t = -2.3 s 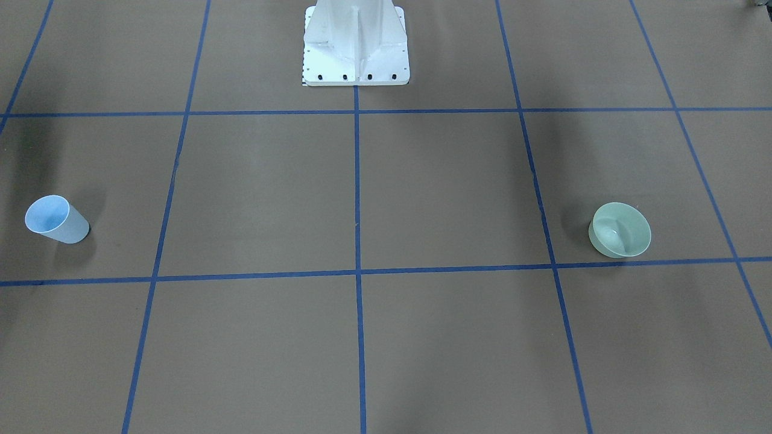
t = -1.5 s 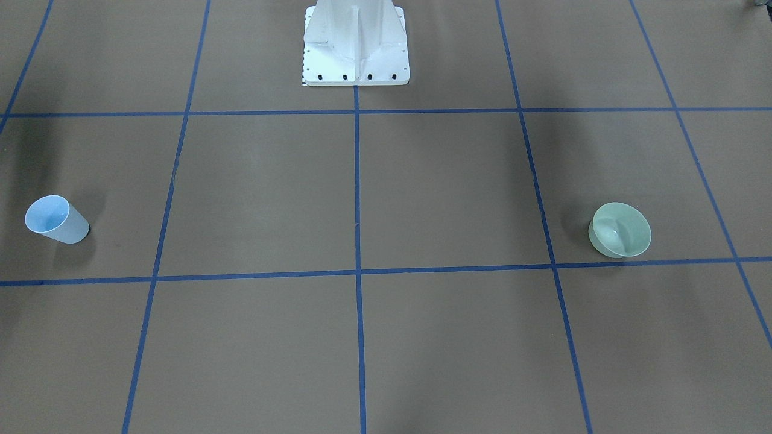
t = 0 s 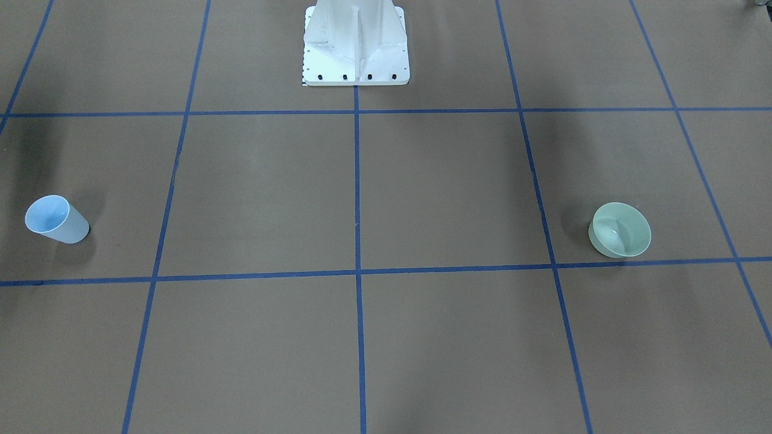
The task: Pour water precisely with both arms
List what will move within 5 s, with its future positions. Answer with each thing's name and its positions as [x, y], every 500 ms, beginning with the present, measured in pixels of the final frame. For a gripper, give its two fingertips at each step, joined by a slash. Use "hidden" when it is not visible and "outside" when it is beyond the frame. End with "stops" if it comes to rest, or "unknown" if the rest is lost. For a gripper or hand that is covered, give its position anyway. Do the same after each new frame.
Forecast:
pale green bowl: [620, 230] [620, 230] [620, 230] [619, 231] [616, 235] [614, 239] [606, 241] [559, 239] [474, 230] [426, 222] [379, 214]
robot's left gripper: outside [770, 182]/[728, 180] [721, 214]/[684, 218] [681, 220]/[645, 224] [668, 228]/[633, 231] [650, 232]/[640, 233] [630, 236]/[629, 236] [576, 238]/[575, 238] [457, 219]/[456, 219] [398, 210]/[397, 210] [392, 208]/[392, 208]

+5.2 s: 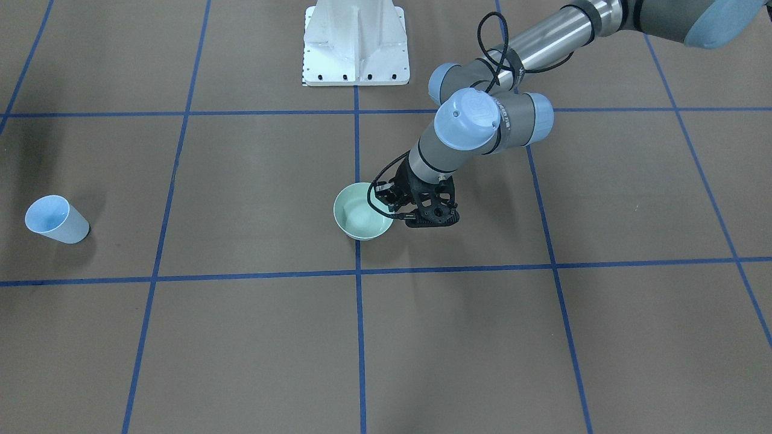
robot's left gripper: [392, 208]/[391, 208] [390, 206]/[389, 206] [389, 204]/[388, 204] [390, 202]/[383, 202] [405, 194]/[366, 193] [440, 187]/[400, 186] [450, 188]/[410, 188] stops
robot's right gripper: outside outside outside outside outside [13, 201]/outside [43, 184]/outside [27, 186]/outside [47, 185]/[3, 210] [52, 184]/[9, 210] [64, 188]/[21, 213]

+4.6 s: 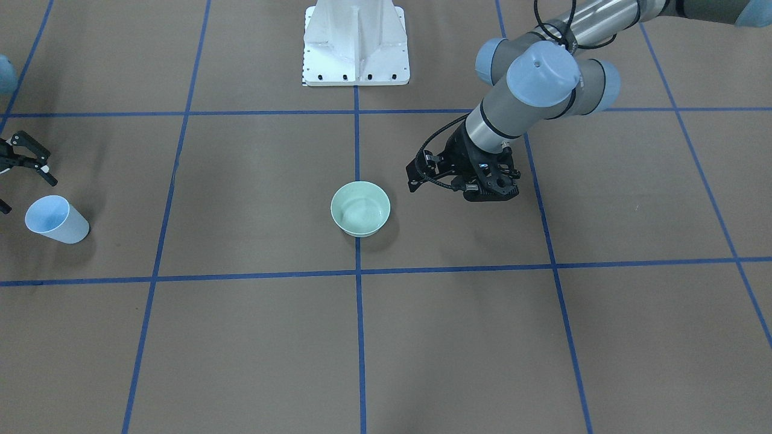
light blue cup: [57, 219] [57, 219] [57, 219] [57, 219] [57, 219] [57, 219] [59, 221] [64, 224] [79, 226] [167, 224] [242, 219]
robot's left gripper: [451, 188]/[411, 188] [451, 188]/[412, 188] [456, 189]/[416, 189] [457, 187]/[418, 187] [457, 186]/[418, 186] [457, 186]/[418, 186] [457, 186]/[418, 186] [457, 185]/[418, 185] [459, 184]/[419, 183] [475, 192]/[434, 192] [505, 207]/[466, 210]
robot's right gripper: [55, 185]/[12, 210] [66, 190]/[23, 215] [67, 192]/[24, 216] [65, 197]/[22, 220] [76, 200]/[33, 224] [81, 205]/[38, 229] [81, 212]/[37, 236] [85, 221]/[51, 240] [110, 243]/[77, 262] [180, 252]/[145, 271] [273, 217]/[242, 232]

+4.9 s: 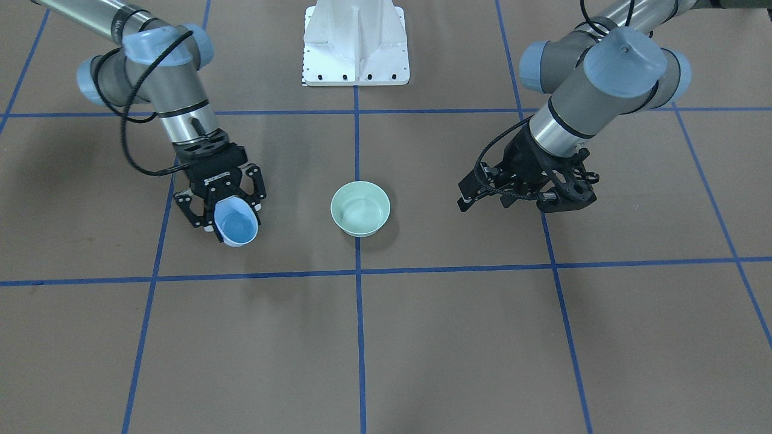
light blue cup: [235, 222] [265, 209] [294, 197] [315, 189] [317, 190] [316, 188] [314, 187] [315, 184] [318, 181] [322, 178] [315, 177]
robot's left gripper: [500, 204]/[461, 207] [519, 215]/[480, 220] [521, 217]/[483, 223] [521, 219]/[483, 225] [520, 219]/[482, 226] [516, 217]/[479, 224] [516, 217]/[478, 224] [516, 217]/[479, 224] [518, 216]/[481, 224] [518, 216]/[481, 224] [512, 215]/[475, 222]
robot's right gripper: [255, 225]/[223, 240] [310, 197]/[281, 210] [324, 187]/[299, 198] [329, 190]/[309, 201] [328, 192]/[313, 203] [328, 189]/[316, 199] [324, 189]/[314, 198] [321, 188]/[313, 197] [320, 187]/[314, 195] [328, 185]/[322, 193] [329, 176]/[312, 181]

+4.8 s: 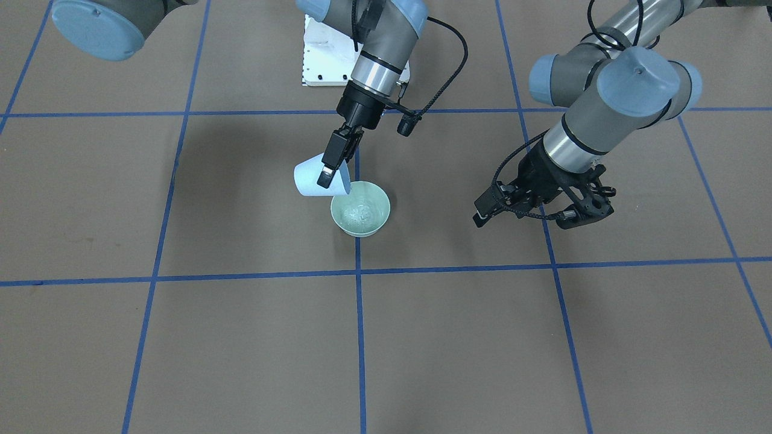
light blue cup: [323, 176] [306, 179] [265, 186] [185, 200] [106, 214] [37, 226] [32, 233] [32, 238] stops
robot's left gripper: [515, 216]/[477, 223] [510, 215]/[472, 222] [506, 216]/[468, 222] [503, 216]/[464, 222] stops
robot's right gripper: [331, 179]/[322, 186] [324, 179]/[298, 182] [279, 200]/[244, 204] [188, 215]/[149, 216] [100, 223]/[64, 220] [53, 237]/[19, 233] [47, 245]/[16, 240] [48, 250]/[17, 244] [48, 251]/[17, 245] [53, 249]/[10, 240] [53, 244]/[11, 238]

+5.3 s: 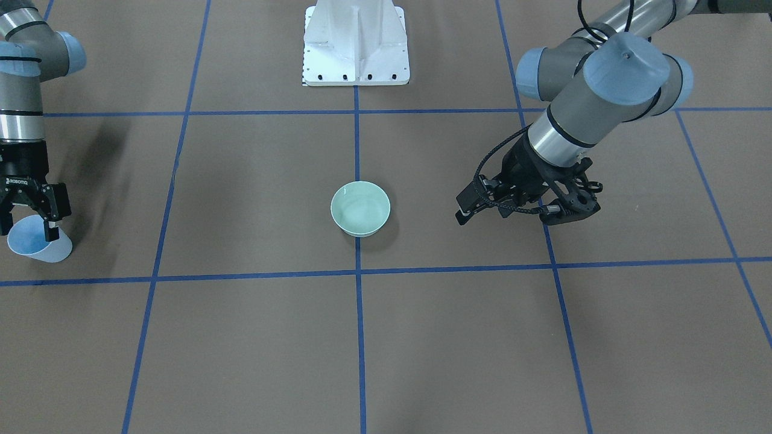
pale green bowl: [361, 209] [361, 209] [361, 209] [361, 209] [361, 208] [360, 208] [383, 205] [465, 198] [546, 190] [594, 190] [618, 195]
robot's left gripper: [499, 215]/[460, 221] [491, 212]/[452, 218] [445, 196]/[406, 201] [413, 200]/[376, 206] [403, 201]/[373, 205] [389, 204]/[383, 205] [399, 208]/[399, 208] [513, 197]/[512, 197] [605, 188]/[604, 188] [654, 196]/[653, 196] [691, 197]/[672, 196]
robot's right gripper: [51, 240]/[9, 235] [46, 234]/[2, 229] [19, 238]/outside outside outside outside outside outside stops

